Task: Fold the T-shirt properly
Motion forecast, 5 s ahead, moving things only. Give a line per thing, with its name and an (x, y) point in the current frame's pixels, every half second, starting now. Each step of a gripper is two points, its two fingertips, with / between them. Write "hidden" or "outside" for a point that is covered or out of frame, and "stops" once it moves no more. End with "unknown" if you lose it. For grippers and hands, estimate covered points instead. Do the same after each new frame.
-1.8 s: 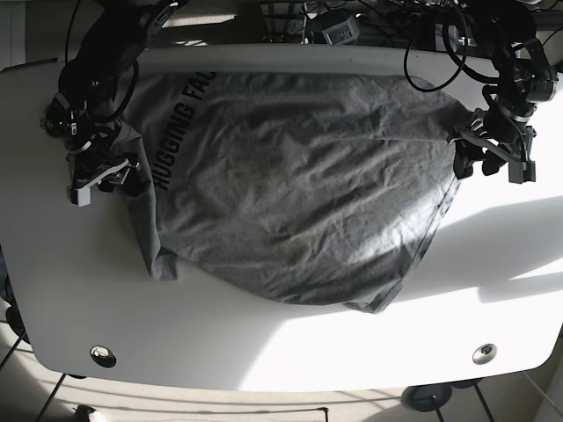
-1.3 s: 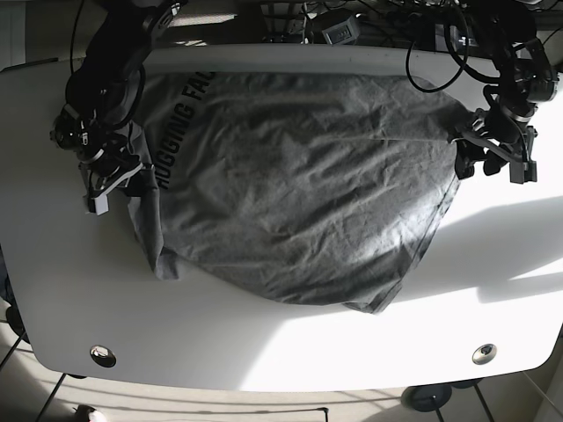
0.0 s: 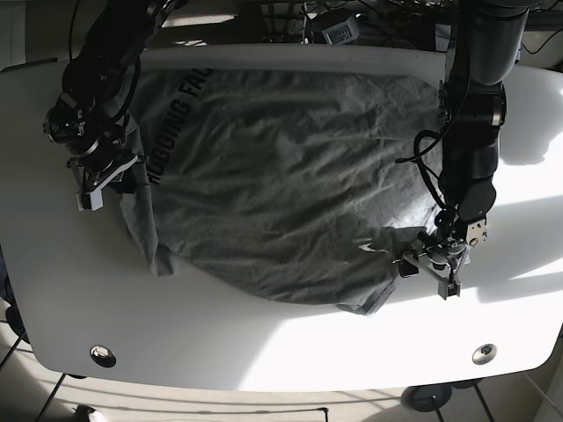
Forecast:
grey T-shirt: (283, 174) (281, 174) (278, 170) (281, 167) (281, 167) (282, 168) (285, 169) (291, 217) (297, 266) (289, 315) (282, 262)
robot's left gripper: (437, 271)/(408, 275) (390, 268)/(362, 267) (397, 257)/(396, 257) (437, 267)/(437, 267) (438, 266)/(437, 266) (439, 266)/(438, 266) (439, 278)/(438, 277) (437, 284)/(436, 283) (458, 373)/(458, 373) outside (477, 252)/(476, 252)
robot's right gripper: (129, 192)/(126, 192) (129, 192)/(126, 192) (116, 190)/(113, 189) (93, 194)/(89, 193) (111, 200)/(81, 191) (143, 207)/(117, 198) (118, 197)/(116, 196) (109, 209)/(107, 209) (102, 317)/(99, 318) (66, 418)/(63, 418) (91, 206)/(88, 206)

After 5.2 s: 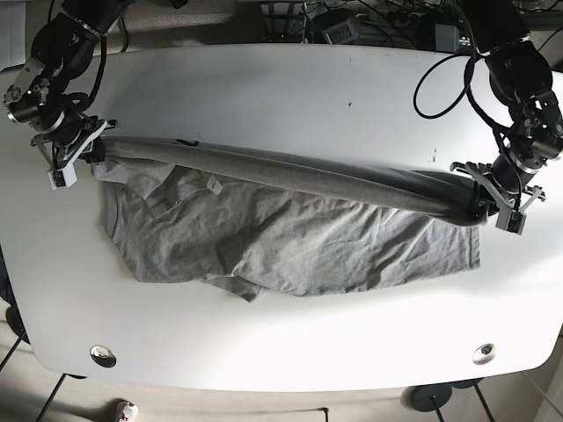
grey T-shirt: (280, 215) (280, 243) (260, 359) (264, 313) (276, 222) (276, 207) (276, 195) (273, 188) stops
robot's left gripper: (477, 219)/(477, 219) (420, 302)/(419, 302) outside (476, 362)/(475, 361) (464, 204)/(463, 204) (467, 162)/(466, 162) (492, 133)/(467, 127) (527, 119)/(503, 114) (451, 131)/(433, 124) (457, 121)/(446, 117) (463, 120)/(452, 117)
robot's right gripper: (98, 161)/(95, 161) (103, 244)/(101, 244) outside (68, 310)/(65, 310) (111, 149)/(109, 150) (112, 131)/(109, 131) (112, 128)/(110, 128) (124, 109)/(83, 105) (106, 127)/(65, 126) (95, 122)/(92, 122) (89, 126)/(55, 119)

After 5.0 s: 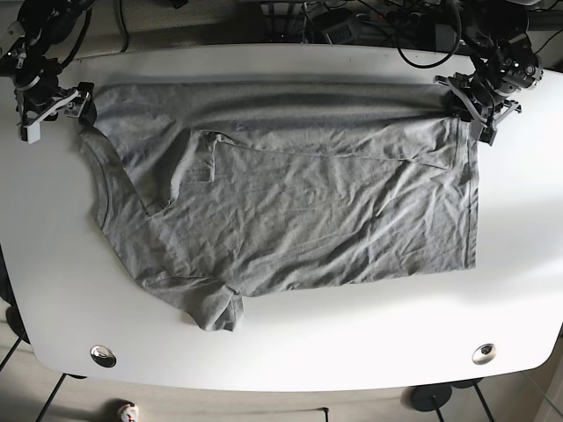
grey T-shirt: (273, 188) (271, 182) (270, 175) (269, 170) (269, 170) (269, 170) (270, 170) (270, 170) (269, 171) (266, 171) (257, 146)
robot's left gripper: (463, 120)/(452, 117) (463, 117)/(452, 114) (479, 111)/(468, 107) (494, 148)/(469, 138) (504, 237)/(477, 239) (490, 255)/(465, 258) (508, 257)/(483, 261) (489, 248)/(460, 257) (444, 254)/(441, 255) (452, 269)/(451, 269) (447, 219)/(446, 219)
robot's right gripper: (89, 126)/(55, 119) (97, 139)/(79, 133) (93, 97)/(92, 96) (83, 125)/(51, 118) (116, 219)/(81, 217) (136, 266)/(107, 257) (160, 260)/(131, 253) (150, 253)/(147, 252) (149, 253)/(147, 252) (120, 260)/(117, 260) (96, 186)/(93, 187)

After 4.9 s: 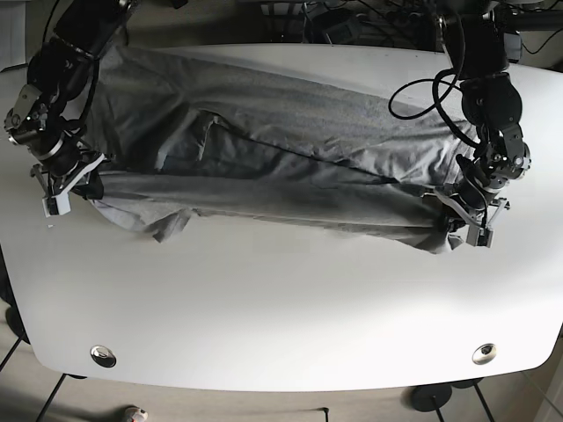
grey T-shirt: (259, 149) (248, 132) (248, 131) (248, 130) (249, 128) (252, 124) (252, 124) (257, 132) (271, 153) (276, 162) (276, 162)
robot's left gripper: (450, 235)/(448, 235) (444, 188)/(442, 187) (460, 194)/(434, 187) (459, 171)/(435, 168) (456, 164)/(432, 162) (457, 165)/(433, 163) (477, 188)/(451, 184) (437, 161)/(413, 158) (453, 164)/(428, 161) (506, 170)/(476, 177) (490, 153)/(464, 160)
robot's right gripper: (97, 204)/(95, 204) (97, 149)/(91, 150) (137, 199)/(97, 202) (156, 210)/(124, 209) (135, 211)/(133, 211) (97, 144)/(96, 144) (108, 118)/(74, 115) (139, 122)/(133, 123) (154, 183)/(148, 183) stops

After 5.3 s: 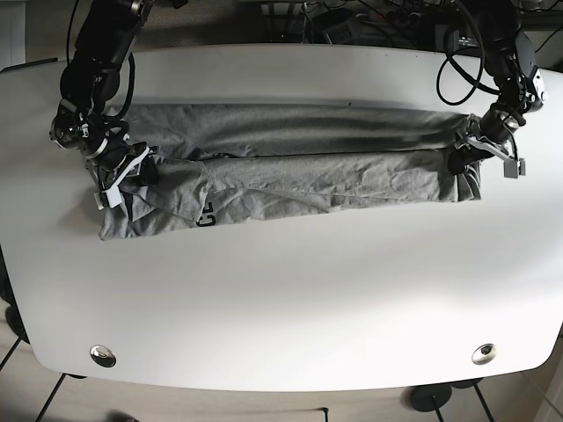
grey T-shirt: (276, 162) (258, 163) (240, 164) (228, 164) (227, 164) (226, 165) (225, 167) (221, 167) (229, 174) (238, 178) (241, 180)
robot's left gripper: (468, 164)/(456, 168) (375, 182)/(370, 181) (291, 179)/(280, 174) (262, 211)/(236, 196) (348, 190)/(338, 185) (358, 173)/(354, 172) (364, 171)/(359, 170) (350, 171)/(346, 170) (314, 169)/(311, 168) (310, 168)/(306, 167) (310, 168)/(306, 167)
robot's right gripper: (151, 180)/(145, 181) (150, 175)/(144, 176) (153, 176)/(147, 176) (153, 178)/(147, 178) (104, 198)/(78, 191) (87, 180)/(70, 164) (141, 196)/(123, 185) (119, 193)/(116, 193) (182, 196)/(179, 197) (253, 213)/(251, 214) (277, 220)/(240, 225)

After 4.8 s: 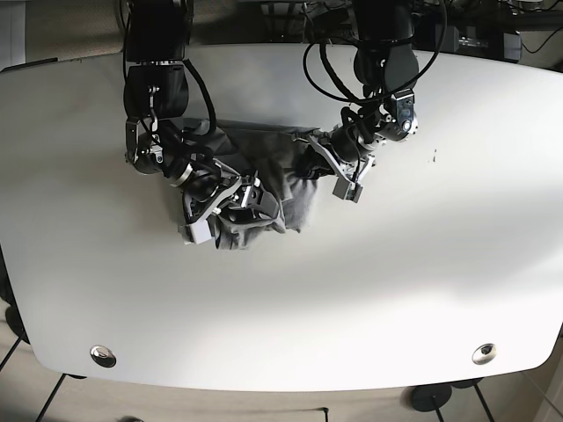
grey T-shirt: (243, 180) (241, 179) (244, 178) (253, 173) (275, 178) (282, 178) (285, 178) (275, 180) stops
robot's left gripper: (310, 168)/(306, 167) (321, 173)/(317, 172) (361, 179)/(357, 177) (397, 187)/(392, 186) (395, 182)/(390, 180) (326, 165)/(322, 161) (300, 135)/(296, 132) (358, 138)/(354, 135) (369, 142)/(365, 139) (377, 145)/(373, 142) (387, 149)/(383, 146)
robot's right gripper: (269, 216)/(249, 217) (223, 217)/(187, 221) (298, 149)/(265, 165) (259, 194)/(225, 204) (332, 233)/(301, 243) (243, 227)/(225, 232) (221, 189)/(213, 190) (218, 200)/(209, 203) (255, 120)/(222, 137) (291, 99)/(264, 114) (285, 104)/(283, 106)

